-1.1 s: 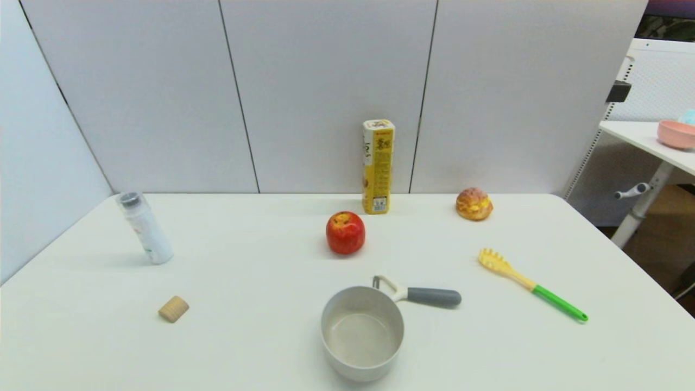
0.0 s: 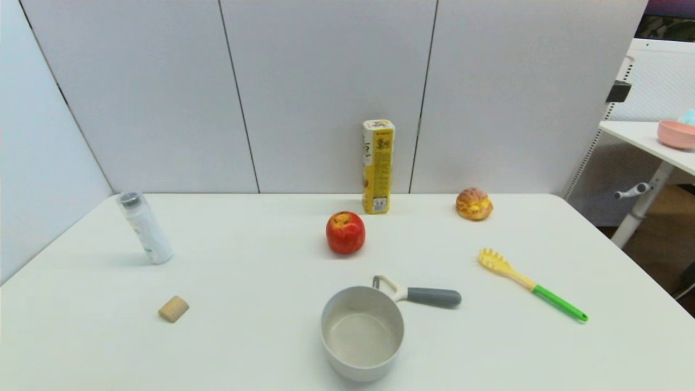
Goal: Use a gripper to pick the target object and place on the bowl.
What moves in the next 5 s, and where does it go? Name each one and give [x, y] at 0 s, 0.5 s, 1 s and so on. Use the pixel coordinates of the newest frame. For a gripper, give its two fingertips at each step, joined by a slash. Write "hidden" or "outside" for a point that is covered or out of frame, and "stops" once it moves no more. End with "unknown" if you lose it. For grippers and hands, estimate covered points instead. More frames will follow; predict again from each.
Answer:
brown and yellow bread bun: [475, 204] [475, 204] [475, 204] [475, 204] [475, 204] [475, 204] [475, 204] [476, 202] [483, 181] [487, 160] [463, 205]
robot's right gripper: outside outside [595, 28]/[662, 33] [485, 105]/[532, 104] [471, 180]/[512, 176] [463, 195]/[501, 191] [459, 203]/[496, 199] [468, 204]/[485, 202] [477, 179]/[496, 177] [480, 159]/[501, 157] [454, 211]/[474, 199]

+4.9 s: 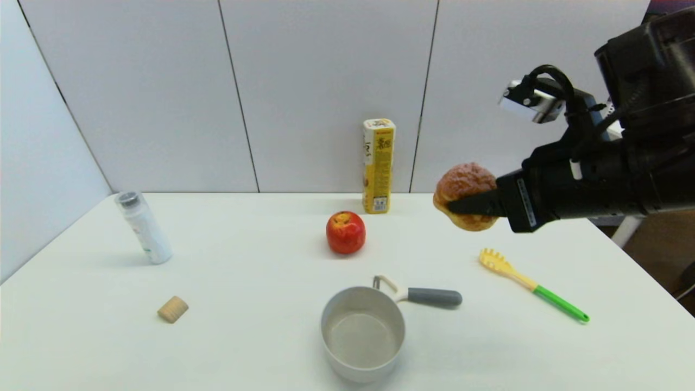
brown and yellow bread bun: [468, 197] [428, 254] [395, 280] [371, 291] [370, 307] [363, 334] stops
robot's right gripper: [458, 200]/[478, 191] [417, 261]/[435, 239] [382, 288]/[400, 267] [362, 298]/[380, 278] [359, 320]/[384, 289] [354, 319]/[387, 279] [357, 287]/[395, 247] [487, 136]/[512, 125] [651, 150]/[694, 140] [694, 290]/outside outside

